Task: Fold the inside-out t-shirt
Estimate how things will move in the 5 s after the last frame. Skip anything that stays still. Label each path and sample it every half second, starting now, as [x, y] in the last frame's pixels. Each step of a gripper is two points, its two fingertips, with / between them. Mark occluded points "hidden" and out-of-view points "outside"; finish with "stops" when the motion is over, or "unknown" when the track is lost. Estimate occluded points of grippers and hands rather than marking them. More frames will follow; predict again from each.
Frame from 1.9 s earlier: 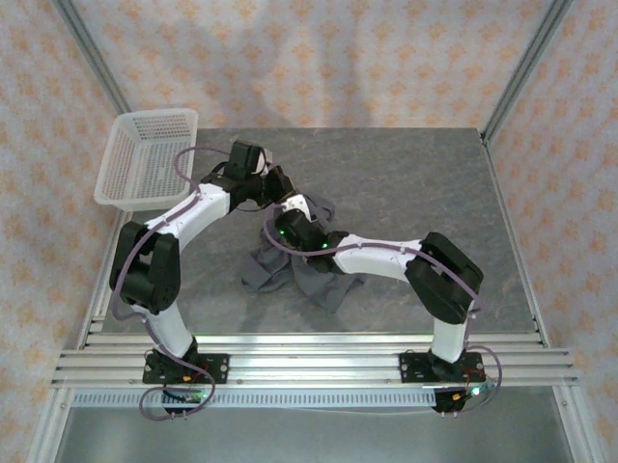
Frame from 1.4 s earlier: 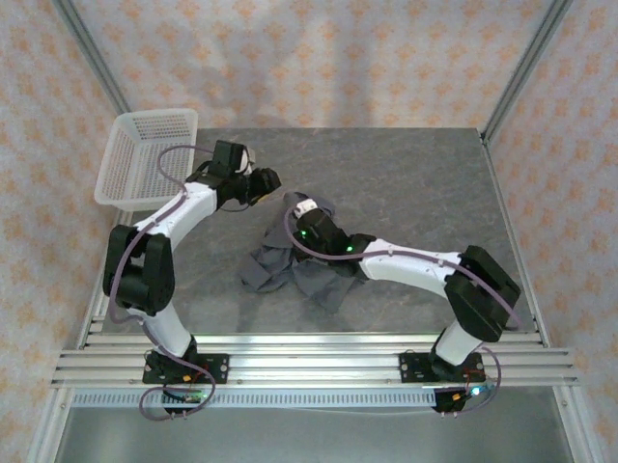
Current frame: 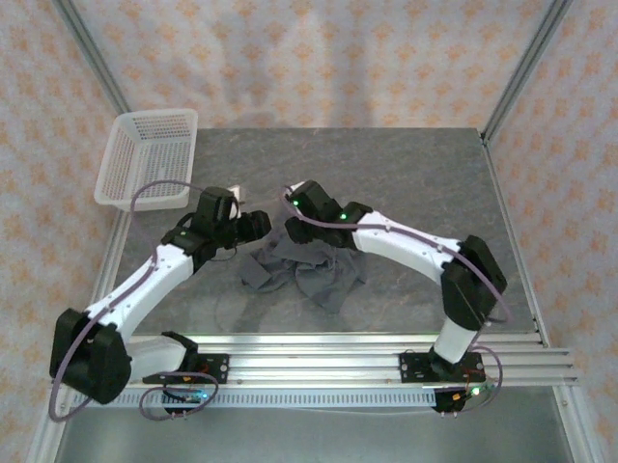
dark grey t-shirt: [305, 255] [305, 255] [306, 254] [310, 247] [327, 242] [344, 248] [349, 218] [353, 201] [357, 214] [361, 227] [365, 232]
robot's left gripper: [254, 226]/[268, 222] [243, 230]/[258, 225] [242, 231]/[257, 226] [240, 231]/[256, 225] [242, 248]/[258, 241] [285, 241]/[299, 235] [283, 173]/[283, 173] [225, 139]/[225, 139] [215, 139]/[215, 139] [241, 165]/[261, 158] [330, 260]/[350, 272]
robot's right gripper: [293, 227]/[305, 220] [291, 232]/[302, 226] [294, 229]/[295, 229] [315, 199]/[315, 199] [396, 189]/[396, 189] [413, 204]/[413, 204] [432, 191]/[432, 191] [486, 164]/[486, 164] [459, 134]/[459, 134] [445, 126]/[445, 126] [428, 185]/[445, 196]

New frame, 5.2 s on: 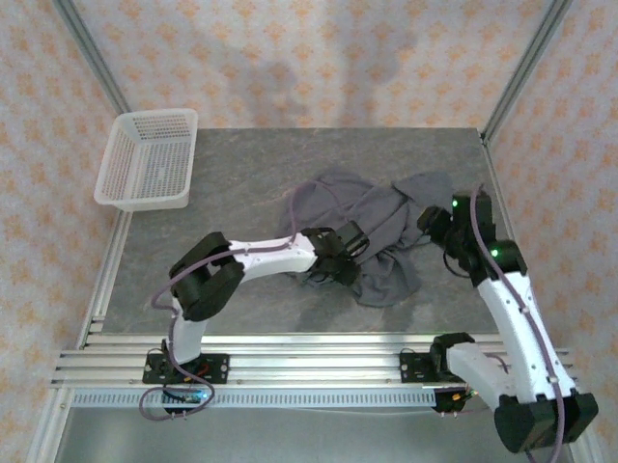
dark grey t-shirt: [367, 232] [368, 220] [365, 217] [359, 214] [361, 215] [363, 215] [363, 219] [363, 221] [360, 222] stops
robot's left gripper: [338, 265]/[350, 273] [343, 226]/[343, 226] [327, 226]/[328, 226] [288, 209]/[301, 211] [324, 238]/[340, 250] [341, 222]/[341, 222] [343, 230]/[343, 230] [343, 231]/[343, 231] [336, 240]/[343, 243] [335, 223]/[351, 227] [347, 216]/[347, 216]
robot's right gripper: [426, 218]/[443, 230] [353, 279]/[375, 282] [352, 254]/[352, 254] [369, 246]/[369, 246] [357, 239]/[357, 239] [392, 234]/[401, 237] [362, 241]/[373, 245] [352, 225]/[356, 243] [355, 235]/[355, 235] [357, 246]/[357, 246] [374, 267]/[374, 267]

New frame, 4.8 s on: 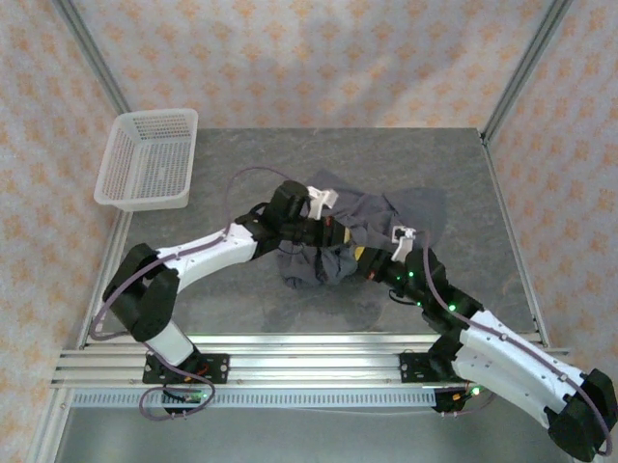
robot's left gripper: [349, 235]/[349, 235] [348, 216]/[348, 216] [346, 214]/[346, 214] [346, 213]/[346, 213] [308, 223]/[321, 220] [317, 225]/[328, 232] [344, 217]/[344, 217] [351, 215]/[351, 215] [347, 219]/[347, 219] [286, 278]/[298, 276] [283, 229]/[299, 231]
robot's right gripper: [359, 250]/[359, 250] [370, 255]/[387, 260] [337, 241]/[348, 239] [339, 239]/[342, 239] [348, 225]/[348, 225] [353, 215]/[353, 215] [360, 206]/[360, 206] [385, 219]/[395, 229] [360, 218]/[363, 227] [365, 232]/[365, 232] [339, 247]/[348, 251]

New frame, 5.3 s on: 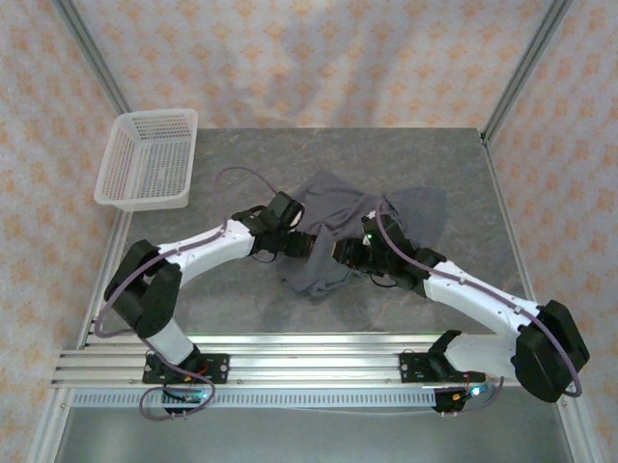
robot's left gripper: [288, 242]/[305, 246] [302, 232]/[302, 232] [308, 203]/[308, 203] [299, 211]/[299, 211] [276, 214]/[285, 212] [282, 239]/[289, 240] [307, 243]/[307, 243] [297, 268]/[298, 268] [271, 293]/[282, 294] [282, 284]/[296, 285] [294, 279]/[294, 279]
robot's right gripper: [336, 250]/[347, 254] [339, 251]/[350, 255] [320, 228]/[341, 227] [316, 217]/[316, 217] [309, 230]/[309, 230] [318, 219]/[318, 219] [326, 221]/[326, 221] [359, 282]/[365, 284] [342, 259]/[359, 259] [325, 281]/[337, 281] [345, 261]/[345, 261]

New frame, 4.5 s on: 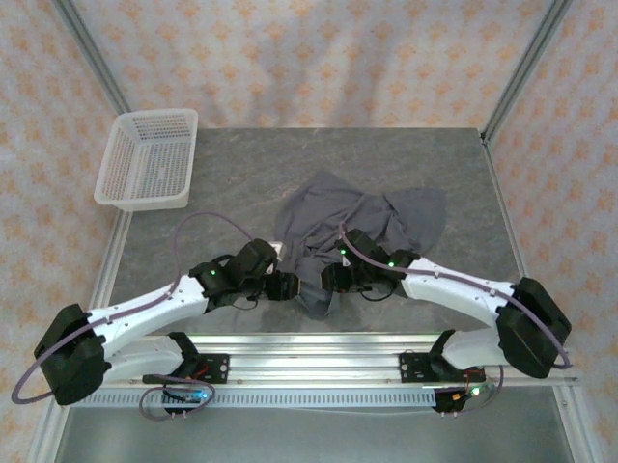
robot's left gripper: [282, 284]/[296, 285] [294, 280]/[294, 280] [317, 293]/[325, 300] [319, 294]/[329, 304] [317, 283]/[329, 293] [316, 282]/[328, 292] [296, 263]/[310, 269] [218, 247]/[240, 244] [284, 267]/[300, 268] [309, 277]/[319, 277] [312, 260]/[331, 269]
robot's right gripper: [325, 281]/[337, 281] [344, 263]/[344, 263] [373, 225]/[373, 225] [410, 259]/[423, 267] [389, 256]/[406, 269] [386, 256]/[386, 256] [367, 214]/[367, 214] [298, 263]/[306, 262] [327, 253]/[341, 250] [343, 255]/[360, 253] [371, 248]/[390, 248]

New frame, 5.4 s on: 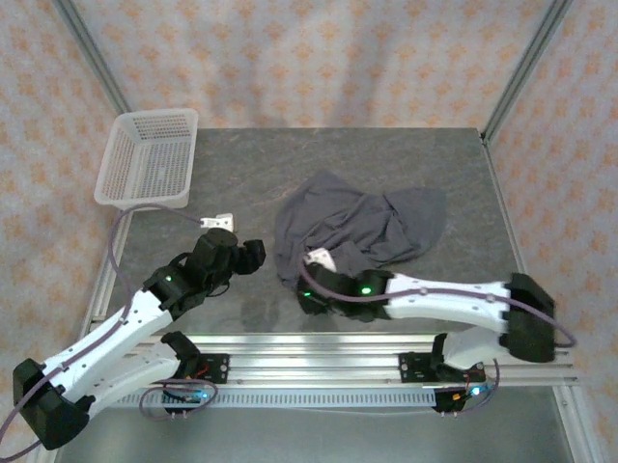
dark grey t-shirt: [352, 231] [352, 231] [352, 231] [352, 229] [352, 227] [357, 219] [362, 204] [362, 179] [359, 207] [359, 274] [356, 276]
robot's left gripper: [237, 246]/[259, 244] [237, 255]/[258, 252] [239, 257]/[260, 254] [240, 258]/[261, 254] [246, 260]/[267, 257] [291, 286]/[313, 288] [308, 241]/[309, 241] [215, 160]/[215, 160] [231, 165]/[233, 165] [233, 212]/[240, 209] [332, 215]/[348, 218]
robot's right gripper: [306, 293]/[323, 285] [310, 298]/[331, 292] [319, 305]/[332, 302] [322, 307]/[330, 305] [339, 269]/[339, 269] [362, 163]/[362, 163] [383, 150]/[383, 150] [478, 102]/[478, 102] [479, 97]/[479, 97] [429, 171]/[429, 171] [426, 198]/[426, 198]

